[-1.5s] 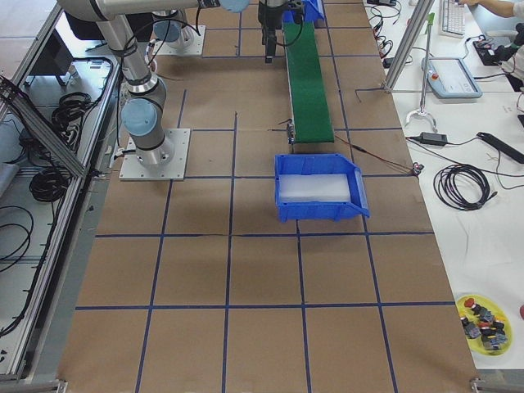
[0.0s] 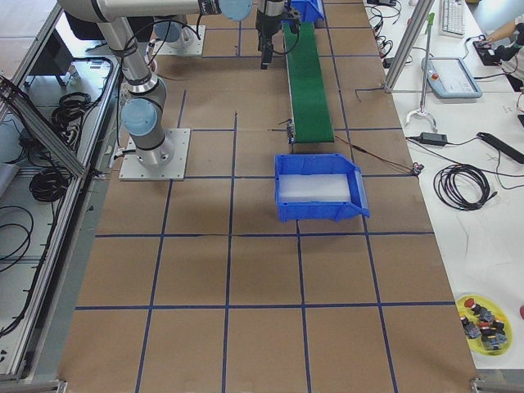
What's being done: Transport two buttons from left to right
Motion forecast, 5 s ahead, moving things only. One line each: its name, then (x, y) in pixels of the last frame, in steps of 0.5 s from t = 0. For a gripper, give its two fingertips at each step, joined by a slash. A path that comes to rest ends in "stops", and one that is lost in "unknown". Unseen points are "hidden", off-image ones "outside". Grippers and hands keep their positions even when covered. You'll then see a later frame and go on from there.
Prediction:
robot's left gripper: outside outside outside outside outside outside outside/(280, 5) (278, 4)/(279, 12) (277, 6)/(278, 14) (278, 8)/(279, 11) outside

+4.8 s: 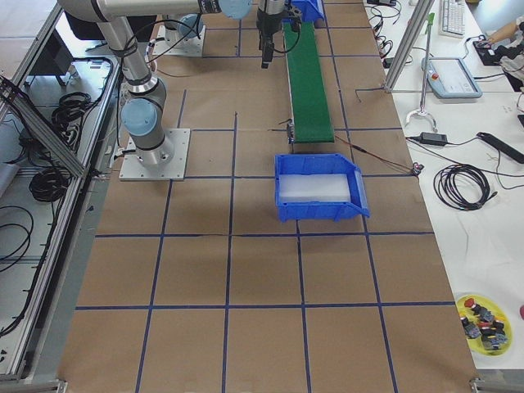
robot's left gripper: (282, 1)/(282, 5) outside outside outside (304, 12)/(303, 16) (300, 24)/(300, 28) (300, 28)/(300, 33) (304, 20)/(303, 30) outside/(304, 7) outside outside

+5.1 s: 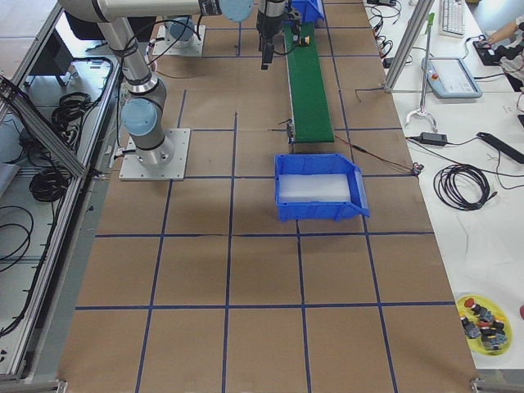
yellow-capped push button: (301, 41) (302, 44) (302, 47) (302, 49) (302, 52) (303, 55) (303, 57) (304, 60) (304, 63) (305, 65) (305, 68)
robot's left gripper: outside outside outside outside outside/(300, 7) (298, 4)/(298, 12) (297, 5)/(298, 12) (297, 7)/(297, 11) outside/(300, 2) outside outside

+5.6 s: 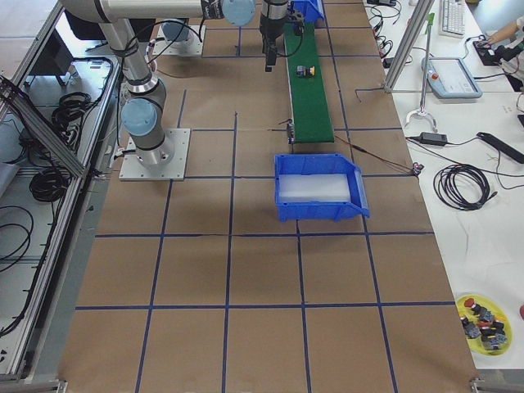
yellow-capped push button: (305, 71) (306, 74) (306, 77) (307, 80) (307, 83) (308, 86) (308, 89) (309, 93) (309, 96) (309, 100) (310, 103)
robot's left gripper: outside (304, 3)/(305, 7) (301, 14)/(302, 17) (302, 21)/(303, 25) (302, 23)/(304, 28) (305, 10)/(308, 20) outside/(305, 7) outside outside stops
robot's right gripper: (265, 54)/(268, 71) (271, 60)/(274, 76) (280, 62)/(284, 79) (284, 64)/(287, 81) (286, 68)/(289, 85) (287, 74)/(290, 90) (290, 79)/(293, 96) (292, 84)/(295, 100) (299, 87)/(302, 104) (307, 91)/(308, 108) (313, 94)/(313, 111)

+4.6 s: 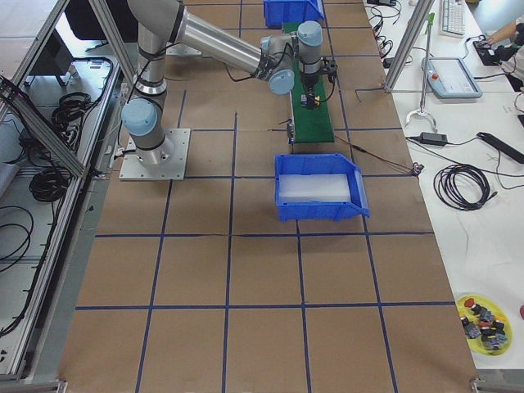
yellow-capped push button: (309, 101) (310, 104) (311, 108) (313, 107) (318, 102) (320, 111) (319, 133) (316, 163) (312, 182) (306, 185) (300, 187)
robot's right gripper: (310, 92)/(310, 109) (314, 95)/(313, 111) (312, 98)/(311, 115) (307, 107)/(307, 115) (311, 103)/(311, 110) (317, 103)/(317, 111) (314, 136)/(316, 145) (314, 172)/(318, 181) (305, 182)/(308, 191) (297, 183)/(299, 192) (294, 185)/(296, 194)

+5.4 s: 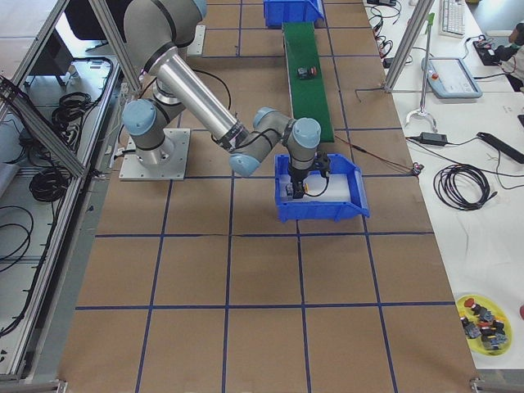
red-capped push button: (307, 72) (307, 76) hidden hidden (309, 86) (309, 90) (310, 93) (310, 96) (311, 100) (312, 103) (312, 107)
robot's right gripper: (293, 183)/(295, 198) (299, 178)/(302, 198) (315, 157)/(318, 178) (325, 104)/(327, 125) (320, 66)/(322, 83) (315, 66)/(318, 82) (310, 78)/(310, 94) (310, 86)/(311, 102) (313, 89)/(313, 105) (313, 94)/(312, 109) (310, 98)/(310, 112)

